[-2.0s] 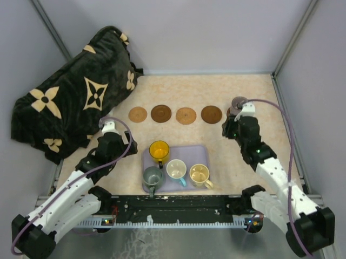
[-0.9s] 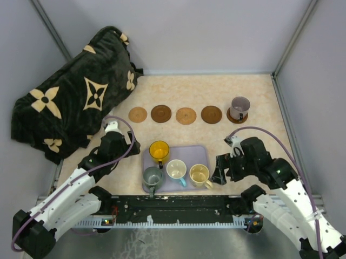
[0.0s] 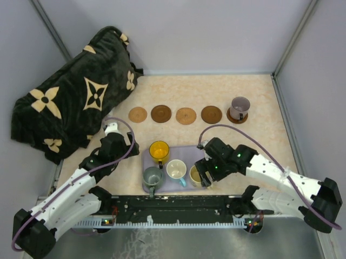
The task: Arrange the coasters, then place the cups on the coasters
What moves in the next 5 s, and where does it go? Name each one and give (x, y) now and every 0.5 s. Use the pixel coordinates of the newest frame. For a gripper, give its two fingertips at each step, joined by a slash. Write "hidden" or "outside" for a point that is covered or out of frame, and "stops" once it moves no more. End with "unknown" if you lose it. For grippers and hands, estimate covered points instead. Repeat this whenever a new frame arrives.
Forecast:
cream mug: (200, 175) (198, 173) (196, 171) (195, 167) (196, 165) hidden hidden (213, 108) stops
robot's right gripper: (202, 185)/(216, 177) (200, 184)/(208, 179) (201, 185)/(206, 182) (200, 181)/(202, 180) (206, 173)/(208, 172) (201, 147)/(204, 146) (210, 123)/(212, 123) (214, 119)/(216, 119) stops

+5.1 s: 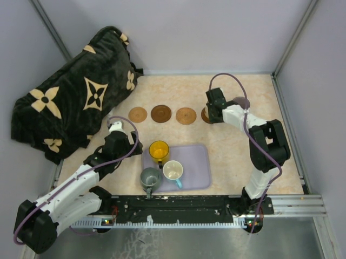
robot's right gripper: (214, 121)/(216, 121) (214, 121)/(216, 121) (209, 117)/(219, 117) (211, 114)/(223, 113) (208, 125)/(209, 125) (196, 138)/(196, 138) (191, 139)/(192, 139) (190, 143)/(190, 143) (192, 144)/(193, 143) (183, 125)/(196, 122) (177, 165)/(190, 159)

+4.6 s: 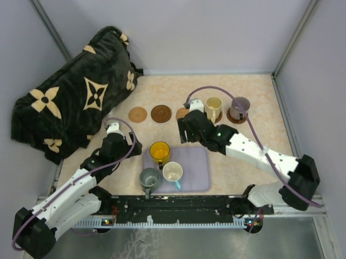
light blue mug with white inside: (172, 173) (172, 173) (172, 173) (172, 173) (174, 173) (177, 169) (185, 150) hidden hidden hidden hidden
robot's right gripper: (182, 134)/(196, 130) (176, 175)/(189, 168) (173, 188)/(185, 181) (174, 187)/(184, 182) (179, 184)/(181, 183) (183, 181)/(185, 180) (187, 160)/(189, 159) (192, 129)/(194, 129) (187, 117)/(189, 117) stops

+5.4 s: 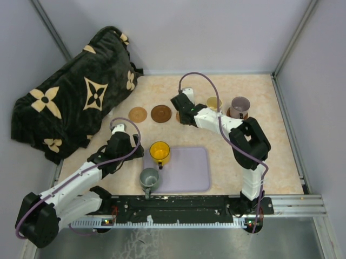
robot's left gripper: (126, 153)/(143, 149) (126, 153)/(143, 149) (126, 153)/(143, 149) (126, 153)/(143, 149) (126, 153)/(143, 149) (125, 153)/(142, 149) (125, 153)/(142, 149) (125, 150)/(142, 147) (139, 153)/(156, 155) (149, 158)/(165, 163) (152, 160)/(164, 164)
robot's right gripper: (187, 119)/(188, 118) (186, 118)/(188, 118) (186, 118)/(188, 118) (183, 118)/(191, 117) (183, 119)/(195, 118) (176, 130)/(190, 128) (163, 157)/(176, 154) (163, 161)/(175, 157) (188, 148)/(198, 147) (195, 146)/(204, 146) (195, 147)/(205, 148)

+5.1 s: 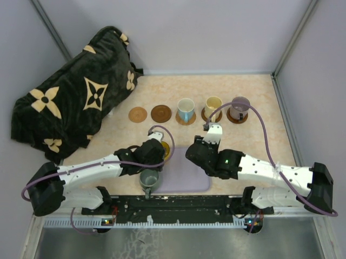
yellow mug with black handle: (160, 153) (162, 153) (158, 146) (159, 125) (156, 106) (163, 103) (162, 105) (159, 106) stops
robot's left gripper: (153, 161)/(163, 164) (157, 162)/(159, 163) (153, 155)/(156, 155) (155, 132)/(158, 133) (153, 114)/(156, 114) (160, 113)/(163, 113) (159, 113)/(162, 113) (157, 113)/(159, 112) (157, 115)/(160, 115) stops
robot's right gripper: (195, 147)/(205, 148) (193, 147)/(204, 148) (195, 148)/(206, 149) (205, 155)/(215, 156) (207, 160)/(216, 162) stops

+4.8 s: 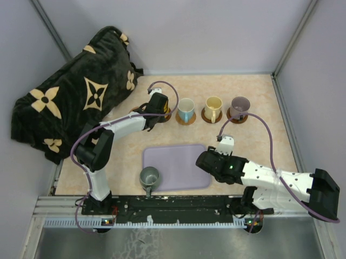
robot's left gripper: (158, 116)/(160, 116) (157, 116)/(160, 116) (157, 116)/(160, 116) (156, 119)/(162, 119) (152, 124)/(162, 123) (144, 129)/(157, 127) (138, 153)/(151, 152) (140, 166)/(152, 167) (139, 176)/(152, 179) (137, 185)/(150, 188) (142, 190)/(155, 193)
robot's right gripper: (208, 160)/(218, 162) (208, 160)/(218, 162) (207, 160)/(217, 162) (207, 160)/(217, 162) (207, 160)/(217, 162) (208, 163)/(215, 165) (207, 169)/(213, 170) (209, 170)/(210, 170) (209, 174)/(209, 174) stops

